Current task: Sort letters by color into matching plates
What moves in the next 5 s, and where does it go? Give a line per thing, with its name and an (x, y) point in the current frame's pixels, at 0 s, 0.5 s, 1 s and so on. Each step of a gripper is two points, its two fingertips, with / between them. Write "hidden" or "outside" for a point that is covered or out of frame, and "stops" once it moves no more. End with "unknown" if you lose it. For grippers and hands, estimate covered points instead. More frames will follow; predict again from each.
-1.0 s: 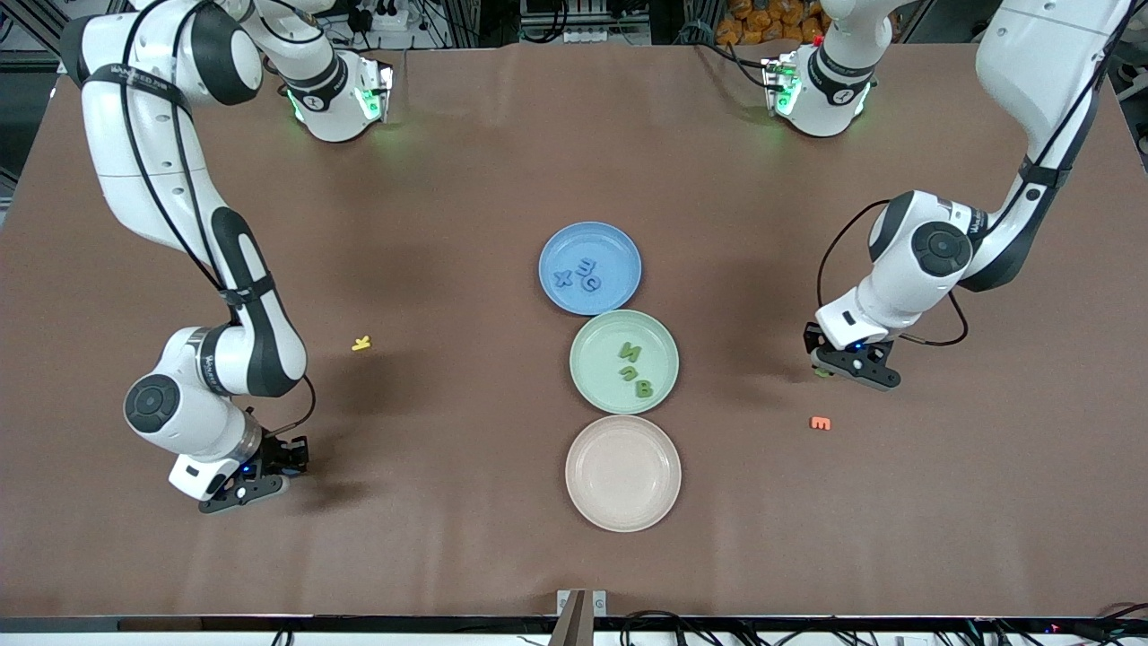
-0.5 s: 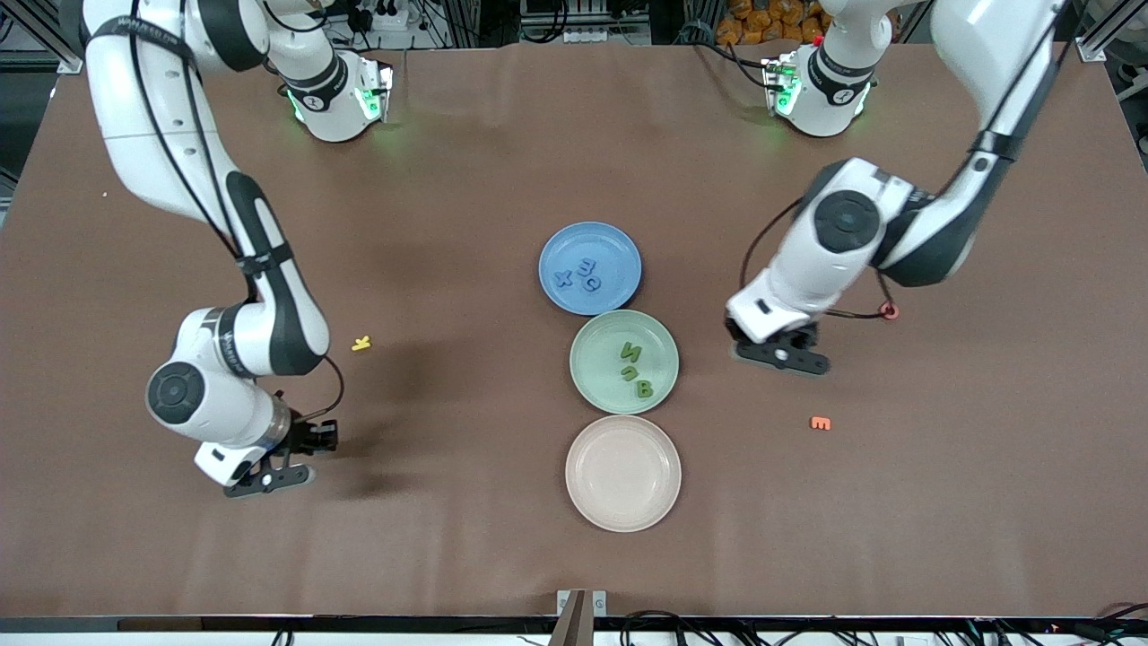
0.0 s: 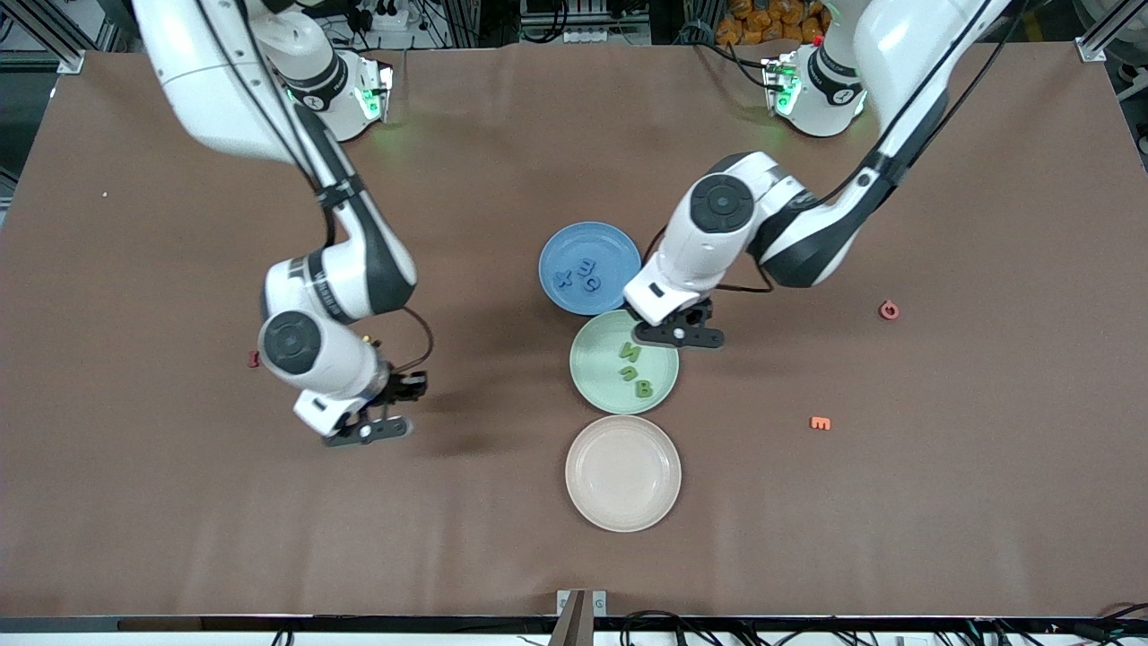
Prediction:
robot's left gripper: (650, 326)/(665, 328) (615, 340)/(631, 340) (624, 364)/(675, 360) (695, 366)/(752, 359) (789, 356)/(854, 349) (856, 312)/(930, 308) (928, 264)/(1004, 266) (957, 265)/(1033, 264) (980, 258)/(1059, 257) (976, 261)/(1054, 258) (949, 257)/(1026, 257)
robot's right gripper: (392, 400)/(411, 397) (496, 340)/(515, 337) (538, 292)/(556, 289) (559, 269)/(578, 265) (542, 274)/(587, 265) (452, 335)/(502, 327) (315, 388)/(370, 386) (187, 397)/(246, 396) (85, 333)/(157, 334) (8, 243)/(93, 246) (12, 185)/(94, 189)

